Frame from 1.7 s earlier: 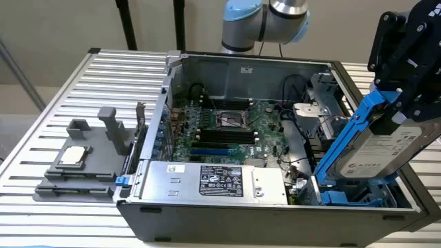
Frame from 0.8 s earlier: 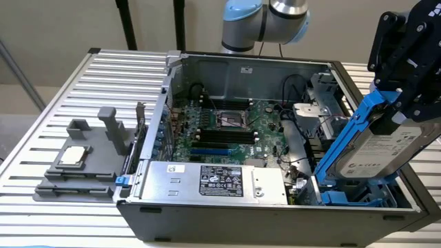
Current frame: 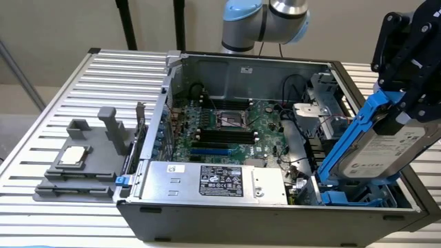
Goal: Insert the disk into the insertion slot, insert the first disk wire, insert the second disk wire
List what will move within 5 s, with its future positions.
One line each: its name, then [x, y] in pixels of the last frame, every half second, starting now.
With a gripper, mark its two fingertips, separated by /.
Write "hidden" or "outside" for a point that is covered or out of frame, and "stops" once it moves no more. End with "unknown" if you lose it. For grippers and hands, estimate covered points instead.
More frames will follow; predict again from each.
hard disk in blue caddy: [385, 145] [388, 147] [389, 150] [388, 152] [387, 153] [386, 152] [385, 151] [384, 152] [383, 154] stops
gripper: [373, 115]/[384, 129] [379, 117]/[390, 132] [377, 121]/[387, 136] [376, 123]/[386, 138] [375, 124]/[384, 139] [373, 124]/[383, 138] [373, 123]/[382, 137] [372, 124]/[381, 139] [372, 126]/[380, 140] stops

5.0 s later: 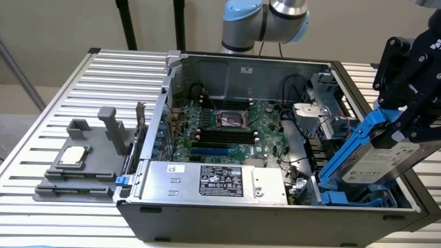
hard disk in blue caddy: [382, 156] [381, 158] [380, 159] [380, 159] [378, 160] [377, 161] [375, 161] [374, 162] [373, 163] [357, 178] [340, 194]
gripper: [372, 129]/[381, 144] [371, 130]/[380, 145] [370, 131]/[379, 146] [370, 132]/[378, 146] [369, 133]/[377, 147] [367, 134]/[376, 148] [366, 134]/[374, 149] [364, 135]/[372, 149] [362, 135]/[370, 150] [360, 135]/[369, 150] [359, 133]/[370, 152]

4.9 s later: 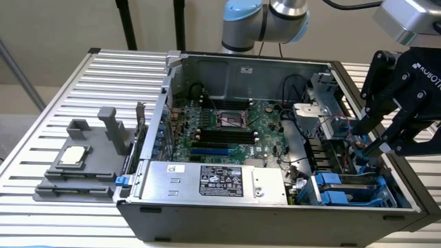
gripper: [359, 133]/[370, 152] [360, 132]/[370, 152] [366, 133]/[377, 152] [366, 133]/[378, 152] [367, 133]/[378, 152] [367, 133]/[378, 152] [374, 134]/[386, 153] [386, 138]/[397, 158] [393, 144]/[405, 163] [399, 156]/[411, 176] [401, 168]/[414, 189]

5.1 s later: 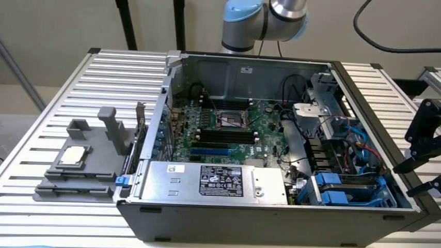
gripper: [401, 170]/[414, 191] [396, 175]/[409, 196] [388, 178]/[400, 199] [380, 176]/[391, 196] [373, 170]/[384, 189] [373, 169]/[384, 187] [371, 168]/[382, 186] [368, 163]/[378, 181] [370, 162]/[380, 180] [370, 163]/[380, 180] [370, 165]/[377, 177]

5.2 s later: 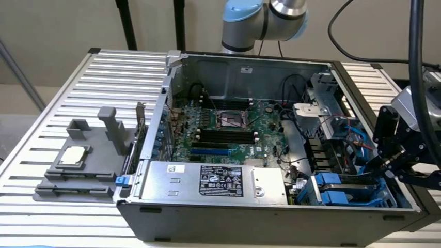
gripper: [371, 166]/[376, 174] [371, 168]/[374, 172] [365, 168]/[367, 172] [359, 168]/[362, 172] [358, 169]/[360, 173] [359, 173]/[361, 177] stops

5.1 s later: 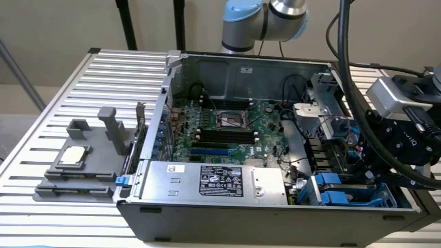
gripper: [356, 173]/[358, 176] [356, 173]/[358, 177] [356, 173]/[357, 177] [355, 172]/[357, 176] [355, 173]/[356, 177] [354, 175]/[356, 178] [354, 176]/[355, 179] [353, 175]/[354, 180] [357, 168]/[360, 176] [356, 166]/[360, 174] [343, 166]/[346, 174]

